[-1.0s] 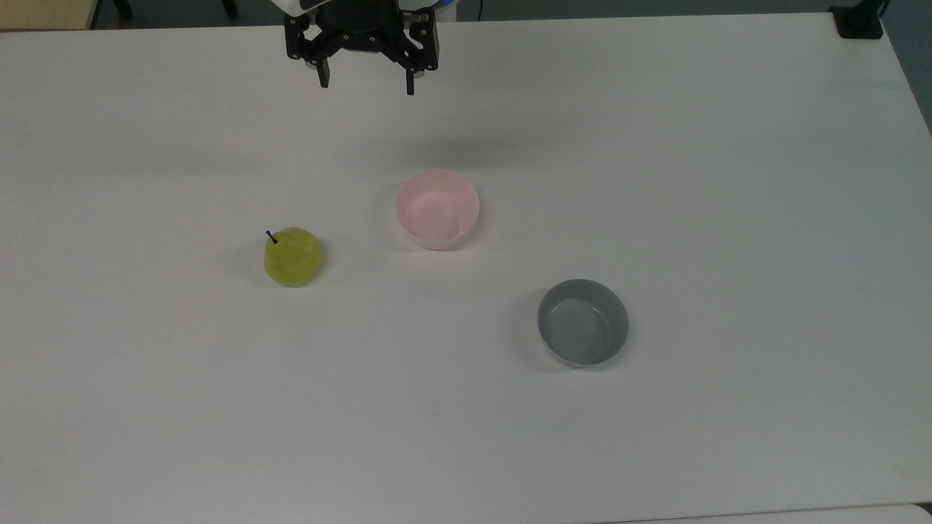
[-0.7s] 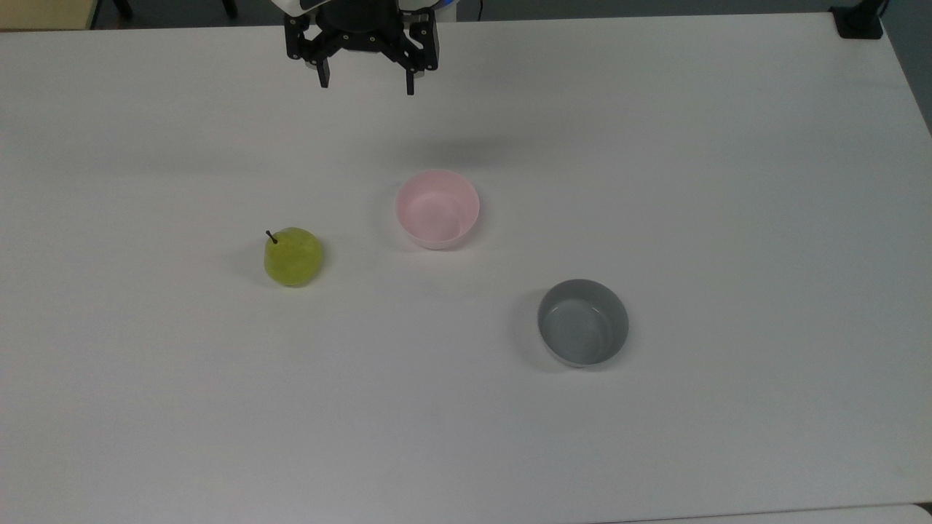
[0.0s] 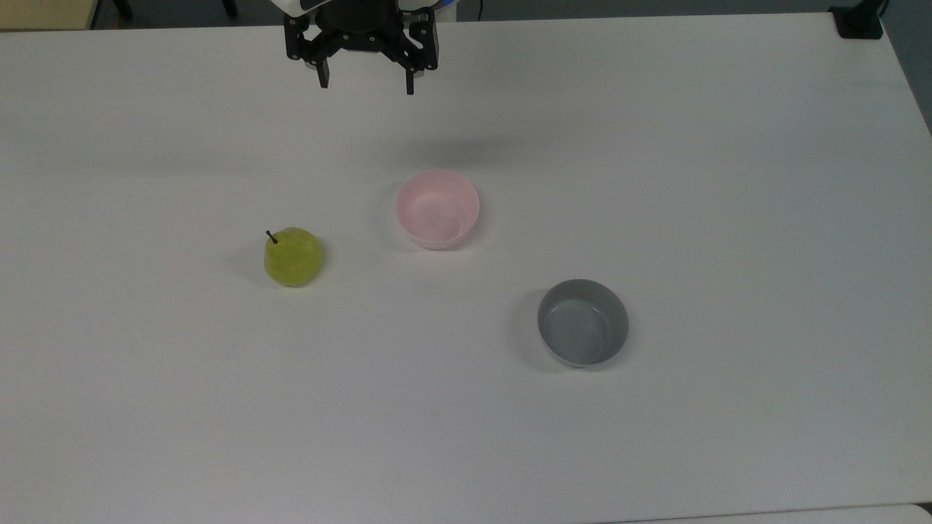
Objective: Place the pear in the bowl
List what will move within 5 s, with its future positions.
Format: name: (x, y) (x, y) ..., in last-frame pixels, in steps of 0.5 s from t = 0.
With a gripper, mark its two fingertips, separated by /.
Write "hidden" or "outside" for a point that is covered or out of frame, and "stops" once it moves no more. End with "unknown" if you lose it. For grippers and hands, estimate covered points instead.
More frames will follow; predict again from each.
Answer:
green pear: (293, 258) (293, 258) (293, 258) (293, 258) (293, 258) (293, 258) (291, 258) (290, 260) (280, 239) (293, 201) (342, 175)
black robot gripper: (325, 86)/(411, 93) (320, 89)/(406, 92) (266, 119)/(352, 118) (247, 180)/(329, 178) (236, 216)/(313, 215) (249, 248)/(322, 245) (254, 254)/(321, 251) (260, 259)/(317, 257) (249, 238)/(309, 237) (261, 201)/(325, 201) (310, 173)/(376, 173)

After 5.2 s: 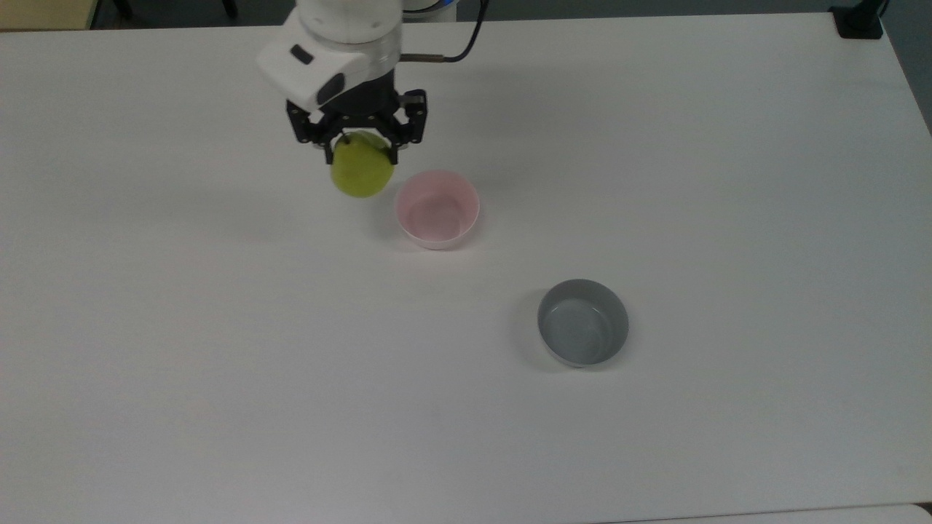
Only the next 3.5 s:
green pear: (361, 164) (403, 162) (421, 178) (427, 195) (430, 202) stops
black robot gripper: (329, 163)/(395, 163) (375, 162)/(435, 160) (395, 178)/(450, 173) (401, 196)/(455, 190) (404, 200)/(462, 196) (397, 199)/(467, 194) (386, 182)/(460, 179) (363, 143)/(443, 143)

